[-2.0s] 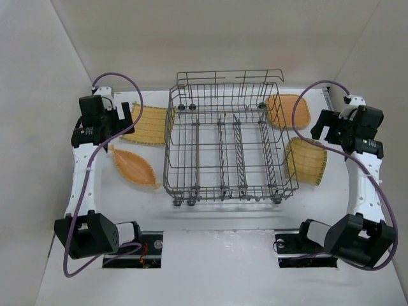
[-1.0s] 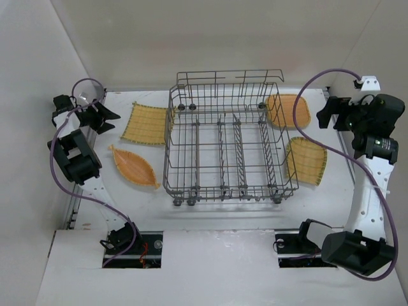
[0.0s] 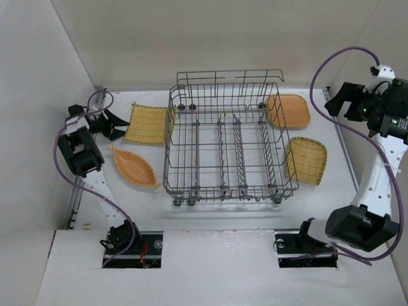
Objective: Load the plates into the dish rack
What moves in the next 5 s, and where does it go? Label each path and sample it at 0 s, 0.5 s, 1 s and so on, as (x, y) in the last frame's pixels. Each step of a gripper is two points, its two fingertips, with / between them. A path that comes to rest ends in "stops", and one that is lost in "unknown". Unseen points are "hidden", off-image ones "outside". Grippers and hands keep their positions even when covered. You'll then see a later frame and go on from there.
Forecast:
yellow rectangular woven plate: (150, 124) (151, 124) (153, 124) (149, 123) (116, 115) (118, 95) (148, 76) (179, 95) (181, 85) (196, 95) (215, 106)
robot's left gripper: (128, 133)/(130, 125) (136, 130)/(137, 125) (141, 129)/(142, 124) (144, 128)/(145, 126) (100, 118)/(101, 117) (89, 87)/(91, 86) (133, 57)/(135, 58) (179, 80)/(181, 83) (184, 71)/(185, 74) (205, 81)/(206, 84) (216, 91)/(217, 94)
robot's right gripper: (327, 104)/(350, 107) (329, 104)/(352, 108) (329, 105)/(352, 108) (325, 108)/(348, 110) (315, 117)/(336, 119) (310, 122)/(330, 123) (307, 127)/(326, 128) (322, 144)/(344, 147) (330, 142)/(352, 146) (331, 143)/(353, 148) (330, 145)/(351, 149)

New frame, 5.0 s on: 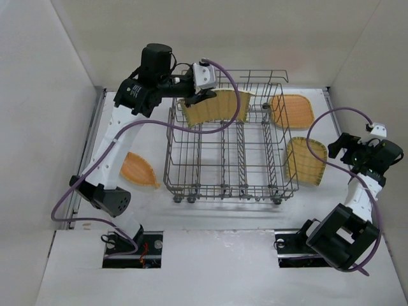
yellow rectangular woven plate: (215, 106) (210, 105) (216, 103) (210, 98) (208, 108) (207, 118) (208, 124) stops
robot's left gripper: (216, 91)/(217, 94) (210, 89)/(210, 91) (214, 85)/(214, 88) (209, 83)/(210, 85) (209, 92)/(209, 94) (207, 107)/(207, 109) (209, 114)/(209, 124) (203, 104)/(206, 126) (112, 109)/(142, 114) (109, 171)/(115, 161) (110, 180)/(112, 169)

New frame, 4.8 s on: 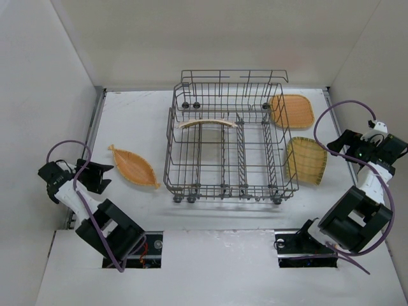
orange leaf-shaped woven plate: (135, 167) (135, 167) (136, 166) (136, 166) (139, 161) (122, 148) (86, 101) (154, 104) (187, 135) (195, 145) (200, 148)
robot's left gripper: (109, 179)/(111, 167) (114, 183)/(117, 170) (119, 173)/(123, 164) (121, 171)/(125, 162) (127, 171)/(130, 164) (125, 163)/(126, 161) (61, 109)/(63, 107) (147, 80)/(149, 82) (197, 131)/(197, 133) (209, 138)/(208, 140) (214, 138)/(214, 141)

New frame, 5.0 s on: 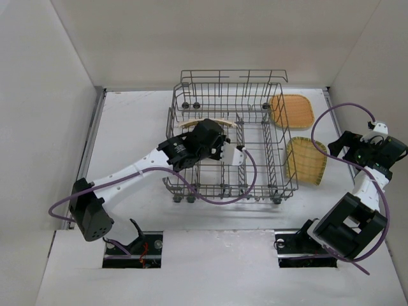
orange leaf-shaped woven plate: (200, 149) (201, 151) (197, 148) (191, 141) (193, 144) (197, 148) stops
robot's left gripper: (214, 138)/(214, 141) (212, 142)/(212, 144) (207, 138)/(207, 140) (199, 131)/(199, 133) (199, 137)/(199, 139) (206, 139)/(206, 143) (202, 121)/(205, 145) (140, 92)/(164, 109) (176, 123)/(179, 125) (183, 127)/(185, 129) (188, 130)/(190, 132)

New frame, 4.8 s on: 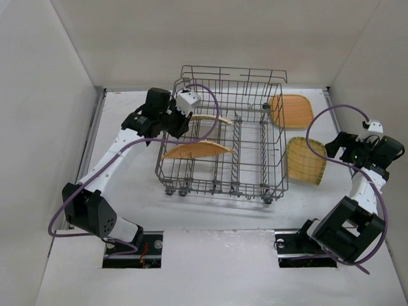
robot's left gripper: (186, 127)/(188, 129) (193, 137)/(195, 139) (193, 137)/(195, 139) (194, 138)/(195, 140) (194, 145)/(196, 147) (152, 101)/(158, 104) (114, 141)/(135, 138) (118, 145)/(138, 142) (115, 140)/(137, 138) stops
robot's right gripper: (327, 145)/(347, 147) (327, 145)/(347, 147) (327, 145)/(347, 147) (327, 145)/(347, 148) (327, 145)/(347, 148) (327, 145)/(347, 148) (319, 145)/(341, 145) (321, 125)/(335, 125) (316, 123)/(321, 131) (312, 122)/(317, 130) (308, 118)/(312, 125)

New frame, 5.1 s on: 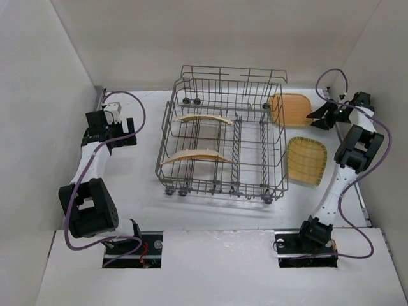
orange rounded rectangular woven plate: (291, 110) (290, 109) (295, 109) (305, 114) (311, 117) (315, 108) (314, 107) (297, 108) (274, 109) (261, 112) (255, 110)
robot's left gripper: (113, 140)/(135, 138) (109, 133)/(132, 133) (117, 141)/(139, 141) (120, 140)/(142, 140) (127, 141)/(148, 142) (129, 141)/(150, 142) (130, 143)/(150, 143) (130, 150)/(150, 150) (126, 151)/(146, 150) stops
robot's right gripper: (307, 118)/(310, 124) (308, 121)/(308, 122) (312, 113)/(313, 114) (324, 113)/(325, 114) (330, 112)/(331, 112) (335, 103)/(336, 104) (335, 88)/(337, 88) (305, 77)/(307, 76) (270, 84)/(271, 83) (252, 95)/(253, 93) (246, 97)/(247, 95)

